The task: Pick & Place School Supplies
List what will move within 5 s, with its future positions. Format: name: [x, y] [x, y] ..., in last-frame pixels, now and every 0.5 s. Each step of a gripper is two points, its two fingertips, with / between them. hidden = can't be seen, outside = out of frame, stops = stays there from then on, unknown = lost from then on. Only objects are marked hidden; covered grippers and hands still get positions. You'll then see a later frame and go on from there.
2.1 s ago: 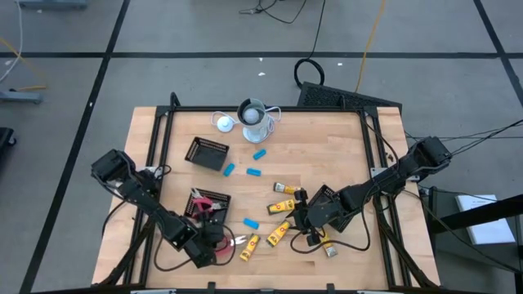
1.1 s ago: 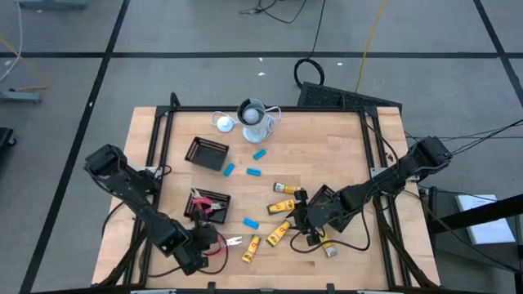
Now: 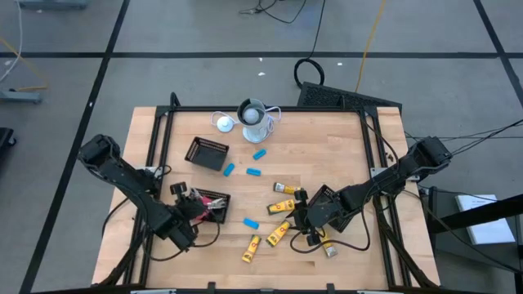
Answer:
robot's left gripper: [195, 200]/[195, 202] [193, 196]/[196, 204] [192, 190]/[197, 203] [203, 181]/[208, 195] [226, 182]/[230, 196] [237, 170]/[239, 184] [239, 165]/[241, 178] stops
robot's right gripper: [288, 228]/[286, 219] [288, 228]/[286, 219] [288, 228]/[286, 219] [280, 216]/[279, 206] [269, 194]/[267, 184] [281, 198]/[280, 187] [287, 191]/[286, 180] [288, 195]/[287, 185] [287, 197]/[287, 186] [287, 194]/[286, 189] [286, 191]/[286, 188]

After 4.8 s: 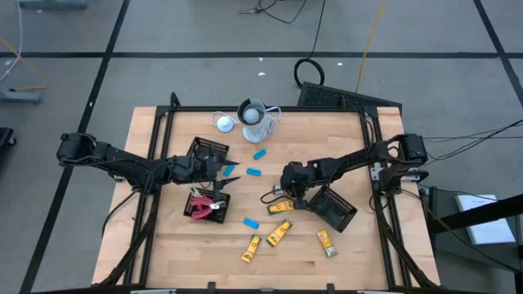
black mesh basket: [333, 208] [333, 208] [333, 208] [333, 208] [332, 208] [327, 205] [313, 190] [309, 185] stops
yellow glue tube: [286, 189] [283, 181] hidden hidden hidden hidden hidden hidden [305, 186] stops
robot's right gripper: [286, 193]/[286, 190] [285, 183]/[285, 180] [300, 181]/[301, 178] [324, 194]/[325, 191] [335, 208]/[336, 205] [326, 207]/[326, 204] [311, 188]/[311, 185] [303, 188]/[304, 183] [305, 187]/[306, 177] [322, 222]/[325, 211] [325, 242]/[329, 234]

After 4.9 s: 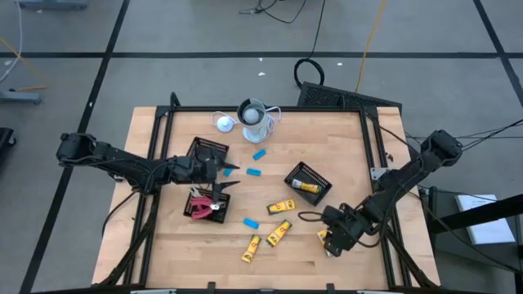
yellow glue tube: [327, 243] [327, 243] [327, 245] [324, 247] [320, 248] [317, 249] [313, 245] [305, 231] hidden hidden hidden
robot's right gripper: [324, 240]/[328, 231] [327, 249]/[331, 241] [329, 252]/[333, 244] [320, 254]/[323, 246] [317, 253]/[320, 245] [316, 249]/[317, 245] [313, 245]/[314, 243] [300, 235]/[300, 234] [300, 208]/[301, 206] [305, 181]/[305, 180] [303, 187]/[304, 182]

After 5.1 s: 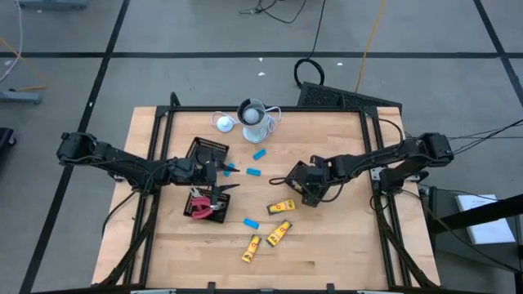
yellow glue tube: [281, 207] [281, 207] [281, 207] [281, 207] [280, 207] [280, 205] [280, 200] [280, 194] [280, 190] hidden hidden
robot's right gripper: [301, 188]/[303, 180] [290, 199]/[290, 187] [287, 214]/[285, 202] [282, 215]/[280, 204] [280, 214]/[277, 203] [281, 213]/[279, 203] [280, 211]/[280, 207] [276, 205]/[275, 202] [289, 182]/[289, 178] [307, 179]/[307, 176] [302, 183]/[303, 174]

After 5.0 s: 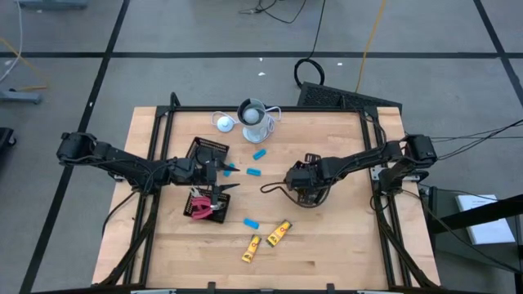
yellow glue tube: [279, 234] [279, 234] [279, 234] [279, 234] [279, 234] [277, 227] [276, 221] [287, 195] [298, 178] [303, 182] [304, 184]
robot's right gripper: [302, 183]/[303, 174] [296, 194]/[297, 182] [289, 228]/[286, 215] [284, 238]/[280, 224] [283, 235]/[279, 223] [281, 229]/[281, 228] [280, 221]/[280, 220] [281, 195]/[282, 194] [304, 176]/[304, 175] [308, 183]/[308, 181] [309, 188]/[311, 183]

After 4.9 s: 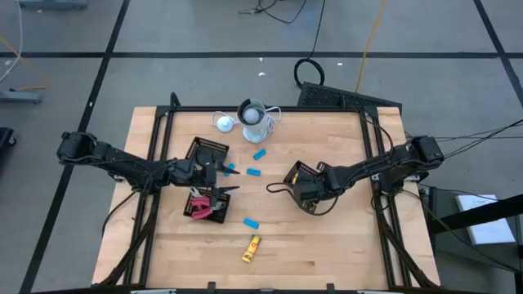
robot's left gripper: [240, 173]/[240, 187] [240, 173]/[240, 187] [240, 173]/[240, 187] [240, 173]/[240, 186] [240, 183]/[238, 196] [244, 219]/[243, 232] [251, 242]/[254, 253] [249, 244]/[254, 254] [249, 243]/[255, 253] [254, 241]/[258, 249] [259, 241]/[260, 244]
robot's right gripper: [309, 187]/[310, 184] [305, 189]/[309, 180] [293, 196]/[294, 185] [275, 235]/[271, 223] [273, 236]/[268, 224] [287, 211]/[287, 198] [301, 212]/[301, 200] [304, 219]/[304, 207] [304, 220]/[304, 208] [302, 220]/[302, 208] [299, 221]/[300, 209]

